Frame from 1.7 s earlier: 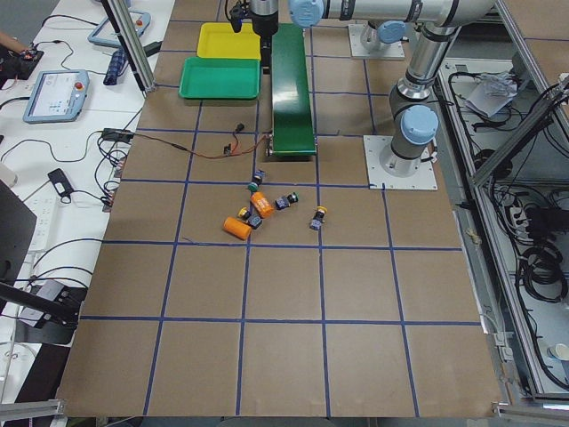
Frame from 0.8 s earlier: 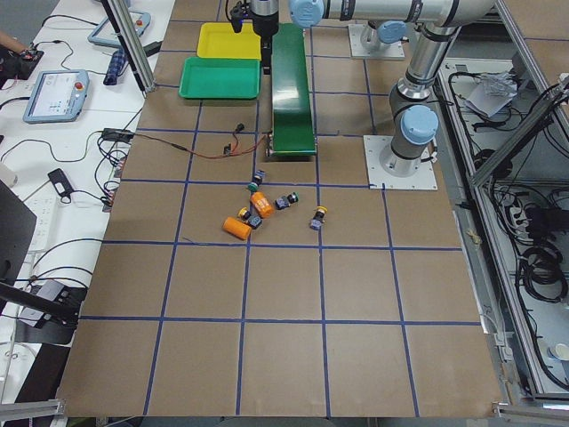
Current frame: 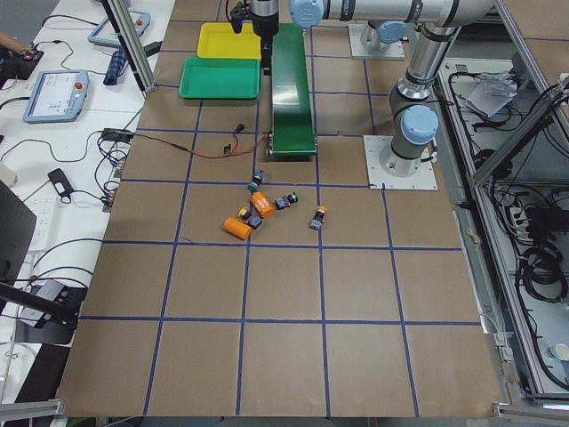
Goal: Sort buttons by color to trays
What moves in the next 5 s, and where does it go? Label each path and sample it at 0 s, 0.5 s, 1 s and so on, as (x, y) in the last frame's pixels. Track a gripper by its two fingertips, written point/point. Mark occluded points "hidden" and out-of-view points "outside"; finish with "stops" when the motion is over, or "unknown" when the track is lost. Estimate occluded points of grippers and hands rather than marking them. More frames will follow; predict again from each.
green push button: (256, 181) (256, 181) (256, 181) (256, 181) (256, 181) (256, 181) (256, 181) (256, 181) (253, 180) (250, 179) (250, 170)
robot's left gripper: (268, 76)/(269, 58) (267, 79)/(269, 61) (271, 91)/(275, 73) (279, 116)/(283, 96) (273, 148)/(283, 127) (264, 168)/(279, 151) (252, 177)/(275, 168) (243, 179)/(265, 182) (244, 173)/(263, 180) (247, 177)/(257, 181) (247, 177)/(255, 179)

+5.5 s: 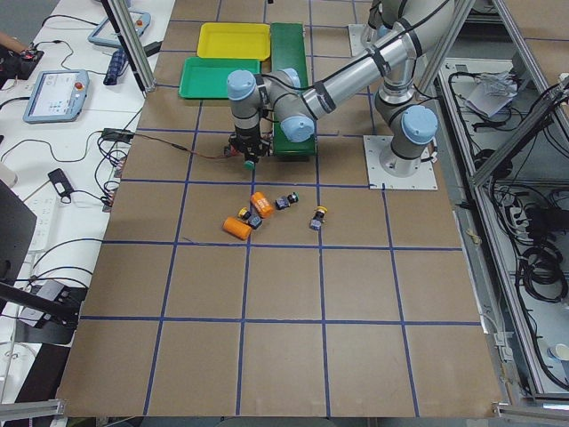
green push button: (250, 160) (267, 144) (284, 130) (288, 130) (292, 130) (294, 126) (294, 123) hidden hidden (293, 112) (293, 108)
robot's left gripper: (250, 158)/(258, 160) (268, 133)/(277, 133) (282, 131)/(290, 130) (288, 130)/(296, 129) (286, 131)/(302, 129) (269, 142)/(293, 137) (252, 157)/(277, 151) (242, 178)/(266, 172) (244, 199)/(266, 192) (249, 204)/(270, 197) (256, 205)/(268, 201)
robot's right gripper: (271, 6)/outside (269, 6)/outside (267, 7)/outside (265, 7)/outside (266, 11)/(281, 1) (269, 17)/(287, 8) (274, 28)/(293, 20) (275, 30)/(294, 23) (276, 35)/(295, 27) (284, 42)/(303, 37) (284, 44)/(303, 40)

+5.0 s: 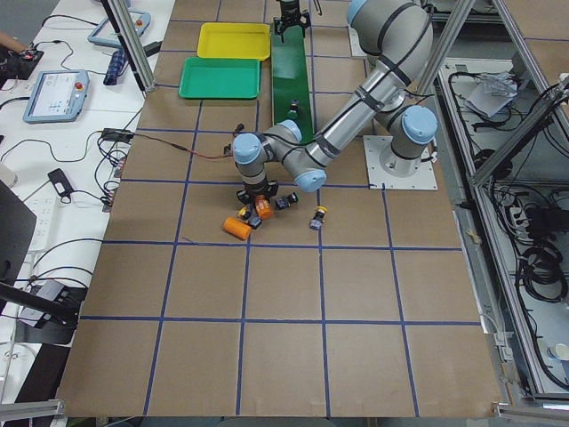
green push button: (293, 109) (293, 106) (293, 104) hidden hidden hidden hidden hidden hidden (292, 81) (291, 78)
orange cylinder with white print: (263, 206) (269, 176) (274, 146) (287, 130) (299, 119) hidden hidden hidden hidden (290, 102) (290, 99)
robot's left gripper: (256, 205)/(268, 201) (260, 182)/(273, 178) (272, 140)/(284, 138) (290, 125)/(302, 124) (292, 119)/(308, 118) (282, 124)/(305, 121) (277, 149)/(299, 141) (278, 178)/(293, 161) (284, 195)/(289, 174) (287, 207)/(288, 185) (288, 211)/(289, 190)
robot's right gripper: (284, 44)/(304, 40) (280, 44)/(299, 41) (280, 46)/(300, 44) (282, 50)/(302, 46) (284, 52)/(303, 48) (288, 59)/(307, 55) (287, 61)/(306, 57) stops

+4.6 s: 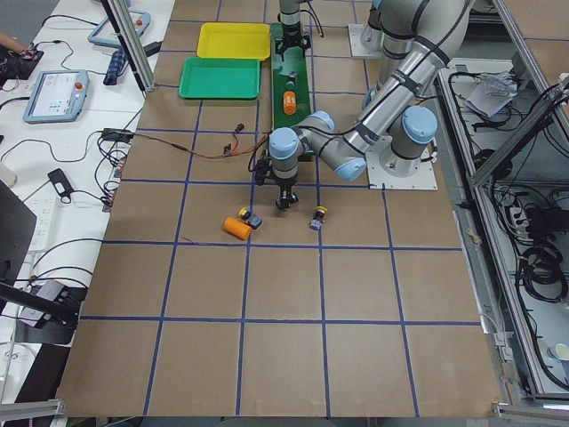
green push button: (292, 81) (291, 77) (291, 74) hidden hidden hidden hidden hidden (290, 57) (286, 55) (268, 59)
orange cylinder with white print: (290, 102) (289, 99) (289, 95) hidden hidden hidden hidden hidden hidden (288, 72) (288, 70)
green push button: (286, 201) (286, 201) (286, 200) (286, 186) (288, 160) (290, 133) (291, 119) hidden hidden (292, 109) (291, 107)
robot's left gripper: (287, 207)/(288, 186) (287, 212)/(288, 191) (287, 210)/(287, 201) (278, 194)/(281, 186) (278, 161)/(286, 156) (283, 130)/(292, 128) (287, 118)/(296, 117) (280, 118)/(300, 118) (273, 143)/(297, 141) (282, 181)/(306, 182) (291, 201)/(316, 203)
robot's right gripper: (284, 62)/(303, 59) (283, 61)/(302, 58) (283, 61)/(302, 58) (283, 61)/(302, 57) (283, 60)/(301, 56) (283, 61)/(302, 57) (284, 61)/(303, 57) (285, 62)/(303, 59) (284, 63)/(297, 61) (284, 61)/(291, 60) (257, 59)/(264, 59)

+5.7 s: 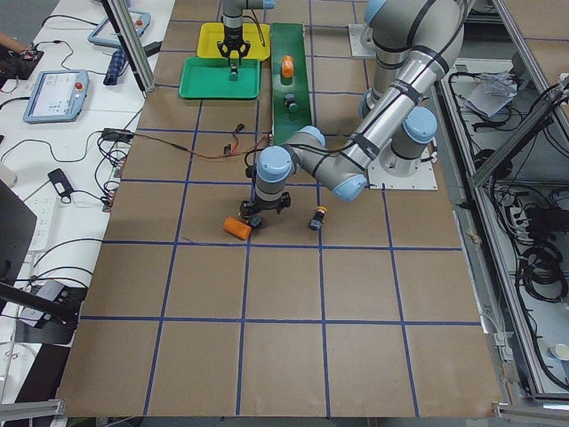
orange cylinder with white print: (287, 67) (287, 63) (287, 61) (287, 58) (286, 55) (286, 53) (286, 50) (286, 48) (286, 46) (285, 43) (285, 41)
green push button: (291, 103) (291, 100) (291, 97) (290, 94) (290, 91) (290, 88) (290, 85) hidden hidden hidden (289, 72)
plain orange cylinder: (236, 228) (236, 228) (236, 228) (237, 230) (243, 215) (251, 192) (260, 170) (273, 151) (286, 132) (297, 117) hidden
robot's left gripper: (253, 216)/(279, 210) (238, 233)/(261, 221) (234, 235)/(256, 222) (233, 237)/(250, 227) (235, 236)/(246, 229) (239, 209)/(251, 204) (264, 158)/(277, 155) (286, 121)/(298, 120) (291, 121)/(303, 122) (283, 125)/(305, 125) (277, 150)/(300, 146)
robot's right gripper: (231, 66)/(240, 66) (227, 62)/(244, 62) (239, 49)/(256, 45) (256, 39)/(274, 34) (273, 38)/(291, 34) (270, 42)/(289, 40) (270, 45)/(289, 42) (274, 48)/(293, 44) (280, 51)/(298, 46) (281, 52)/(299, 47) (283, 54)/(301, 49)

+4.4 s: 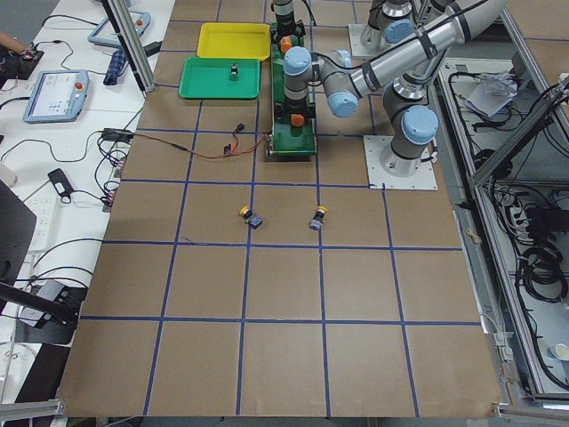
green push button: hidden (289, 72) (289, 70) (289, 67) (289, 64) (289, 62) (288, 59) hidden hidden hidden hidden
plain orange cylinder: (297, 117) hidden hidden hidden (291, 100) (291, 97) (291, 94) hidden hidden hidden hidden
yellow push button: (251, 217) (251, 217) (251, 217) (251, 217) (251, 217) (251, 210) (252, 203) (266, 170) (280, 136) (293, 107) (294, 104)
robot's left gripper: (283, 123)/(306, 123) (278, 145)/(301, 142) (256, 166)/(280, 161) (234, 195)/(257, 185) (240, 222)/(261, 209) (253, 227)/(270, 214) (258, 216)/(267, 210) (262, 170)/(273, 167) (275, 128)/(286, 128) (293, 111)/(303, 113) (285, 116)/(305, 119)

